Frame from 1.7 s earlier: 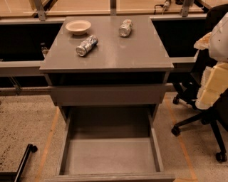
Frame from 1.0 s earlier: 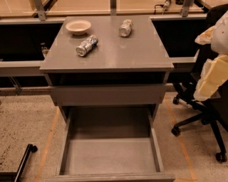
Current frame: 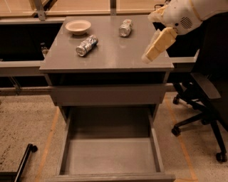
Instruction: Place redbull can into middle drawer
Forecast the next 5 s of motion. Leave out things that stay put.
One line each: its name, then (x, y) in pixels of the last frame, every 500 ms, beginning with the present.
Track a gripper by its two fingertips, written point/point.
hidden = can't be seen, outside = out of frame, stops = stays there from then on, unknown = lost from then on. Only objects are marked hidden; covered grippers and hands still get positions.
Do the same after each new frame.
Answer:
blue and silver Red Bull can: (87, 45) (87, 45) (87, 45) (87, 45) (87, 45) (87, 45) (87, 45) (87, 45) (86, 45) (84, 45) (82, 45)
robot gripper with yellow fingers: (145, 60)/(149, 17) (142, 61)/(148, 20) (130, 61)/(143, 25) (115, 59)/(134, 30) (105, 57)/(125, 32) (96, 56)/(116, 33) (86, 56)/(107, 35) (78, 56)/(99, 37) (72, 55)/(92, 37) (67, 52)/(85, 36) (64, 52)/(81, 37)

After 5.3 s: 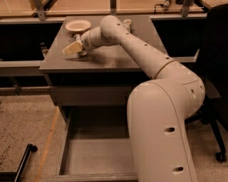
blue and silver Red Bull can: (80, 45) (78, 45) (81, 45) (90, 52) (104, 66) (121, 95) (127, 104) (119, 110) (115, 121) (113, 133) (111, 145)
robot gripper with yellow fingers: (64, 52)/(80, 37) (68, 50)/(78, 41) (74, 49)/(82, 42) (86, 57)/(93, 49) (102, 71)/(108, 62) (120, 100)/(126, 91) (127, 110)/(132, 100) (119, 116)/(124, 107) (114, 126)/(119, 117) (112, 138)/(117, 130) (109, 150)/(114, 143)

